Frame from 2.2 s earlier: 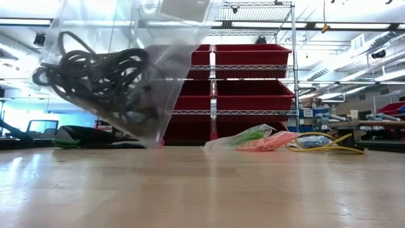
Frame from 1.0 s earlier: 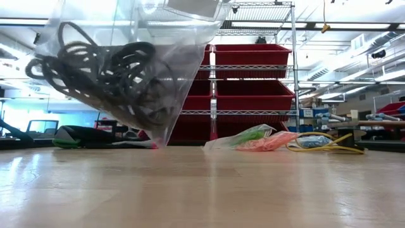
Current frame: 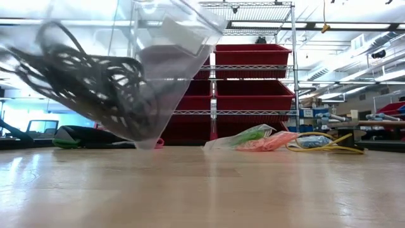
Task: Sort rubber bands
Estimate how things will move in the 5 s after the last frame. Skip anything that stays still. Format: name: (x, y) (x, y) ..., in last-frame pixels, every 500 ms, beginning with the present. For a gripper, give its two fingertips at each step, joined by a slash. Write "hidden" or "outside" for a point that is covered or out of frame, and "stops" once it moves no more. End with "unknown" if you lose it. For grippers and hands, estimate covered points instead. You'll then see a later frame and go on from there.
clear bag of black rubber bands: (113, 62) (128, 61) (125, 57) (121, 57) (132, 50) (143, 42) (188, 43) (257, 48) (261, 106) (259, 103) (261, 111)
robot's right gripper: outside outside outside outside outside outside outside (257, 14)/(257, 14) (258, 83)/(258, 83) (249, 69)/(249, 69) (264, 94)/(264, 94)

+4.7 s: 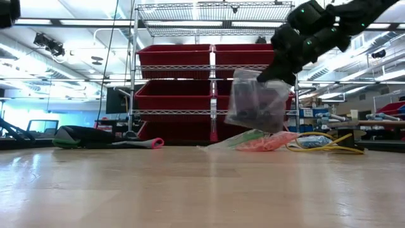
clear bag of black rubber bands: (258, 102) (263, 117) (262, 127) (265, 129) (266, 130) (265, 130) (264, 130) (260, 132) (256, 133) (254, 135) (253, 136)
robot's left gripper: outside outside outside outside (79, 13)/(71, 0) (81, 17)/(75, 4) (86, 28)/(81, 17) (89, 52)/(86, 41) (91, 55)/(87, 47) stops
robot's right gripper: (257, 80)/(257, 80) (266, 97)/(267, 98) (269, 102)/(275, 108) (273, 30)/(274, 43) outside outside/(320, 5) (335, 2)/(330, 13) (323, 25)/(319, 34) (315, 51)/(312, 59) (314, 58)/(312, 66) (314, 58)/(312, 66)

